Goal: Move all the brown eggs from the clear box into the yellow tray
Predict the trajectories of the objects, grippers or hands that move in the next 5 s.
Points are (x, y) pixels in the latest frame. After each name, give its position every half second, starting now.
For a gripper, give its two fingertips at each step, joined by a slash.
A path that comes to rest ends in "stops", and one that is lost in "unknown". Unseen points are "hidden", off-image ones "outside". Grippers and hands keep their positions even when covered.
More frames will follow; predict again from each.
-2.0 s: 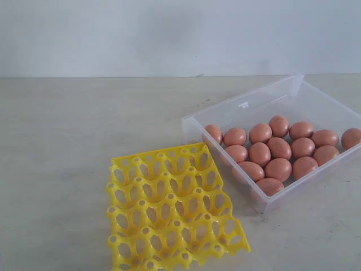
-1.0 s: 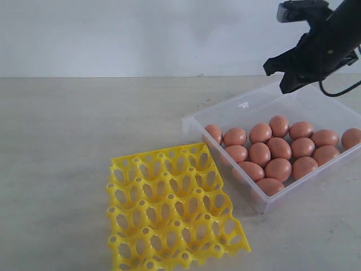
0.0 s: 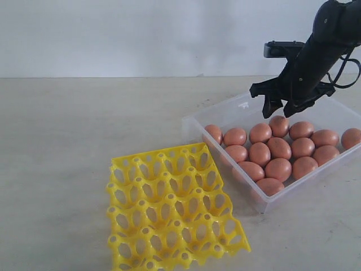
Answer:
brown egg: (279, 126) (278, 127) (278, 115) (245, 71) (111, 98) hidden hidden hidden (129, 128) (125, 141) (121, 154)
robot's right gripper: (265, 114)/(284, 114) (267, 127)/(286, 126) (265, 130)/(284, 129) (233, 24)/(252, 22) (109, 109)/(126, 96) (244, 60)/(259, 39) outside (217, 2)/outside (120, 134)/(134, 124) (104, 169)/(118, 156) (107, 163)/(122, 150)

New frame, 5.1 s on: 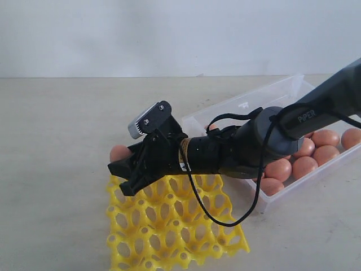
brown egg: (121, 156) (120, 158) (119, 164) (119, 171) (122, 174) stops
robot's right gripper: (112, 167)/(126, 153) (112, 169)/(126, 155) (111, 174)/(123, 158) (109, 181)/(123, 161) (112, 128)/(129, 109) (251, 112)/(273, 109) (243, 127)/(265, 127) (241, 133)/(264, 136) (236, 130)/(258, 136) (237, 134)/(255, 138) (238, 75)/(256, 78)

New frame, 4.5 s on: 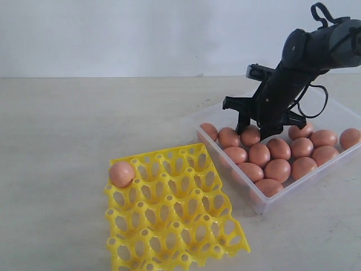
brown egg: (250, 135) hidden hidden hidden (132, 135) (138, 151) (144, 153) (148, 158) (148, 159) hidden hidden
brown egg: (207, 133) (217, 136) (227, 139) hidden hidden (231, 140) stops
brown egg: (228, 138) (241, 137) (253, 136) hidden hidden (258, 136) stops
robot's right gripper: (237, 134)/(255, 138) (238, 75)/(256, 78) outside outside (116, 155)/(135, 142) (121, 155)/(139, 145) (131, 156)/(148, 146) (134, 162)/(152, 151) (134, 162)/(152, 151) (131, 164)/(154, 149) (136, 102)/(163, 96)

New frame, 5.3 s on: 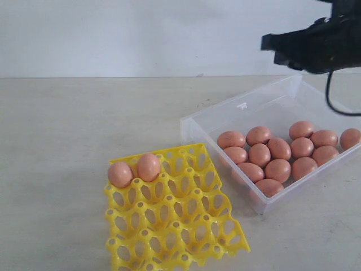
brown egg: (279, 148) (279, 148) (279, 148) (279, 148) (279, 149) (279, 150) (278, 150) (278, 136) hidden hidden (191, 86)
brown egg: (231, 140) (231, 140) (231, 140) (231, 140) (231, 140) (231, 138) (232, 131) (232, 129) (237, 130) hidden hidden
robot's right gripper: (272, 59)/(275, 59) (306, 118)/(313, 117) (265, 135)/(271, 132) (258, 139)/(280, 130) (263, 134)/(279, 128) (266, 154)/(283, 149) (265, 155)/(281, 151) (266, 123)/(283, 121) (290, 27)/(315, 25) outside (176, 95)/(192, 88)

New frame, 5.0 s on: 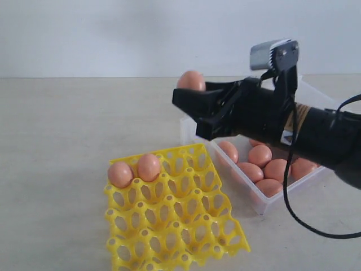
brown egg: (120, 174) (120, 174) (120, 174) (120, 174) (120, 175) (117, 176) (113, 178) stops
brown egg: (148, 167) (148, 167) (148, 167) (148, 167) (148, 167) (144, 169) (141, 170) stops
brown egg: (191, 86) (186, 105) (182, 123) (176, 140) (174, 150) (164, 157) (162, 158) (163, 163) stops
brown egg: (258, 134) (266, 136) (274, 137) (281, 138) (281, 138) (281, 138) hidden hidden hidden (281, 138) (281, 138)
robot's right gripper: (176, 95)/(192, 88) (163, 130)/(178, 123) (165, 142)/(179, 135) (165, 148)/(179, 141) (165, 156)/(179, 148) (151, 167)/(163, 154) (152, 168)/(165, 155) (152, 168)/(166, 153) (154, 128)/(172, 118) (256, 53)/(257, 53) outside

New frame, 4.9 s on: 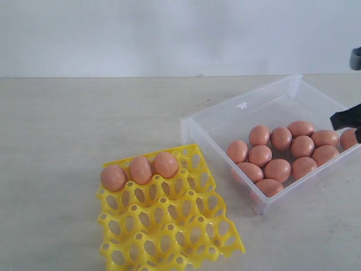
brown egg: (259, 135) (259, 135) (259, 135) (259, 135) (258, 135) (256, 135) (252, 136) (246, 137) stops
robot's right gripper: (355, 138)/(356, 138) (304, 112)/(304, 112) (284, 121)/(305, 118) (291, 115)/(306, 103) (295, 112)/(308, 96) (293, 134)/(304, 119) (294, 134)/(305, 118) (294, 138)/(303, 125) (287, 128)/(300, 117) (275, 56)/(294, 57) outside

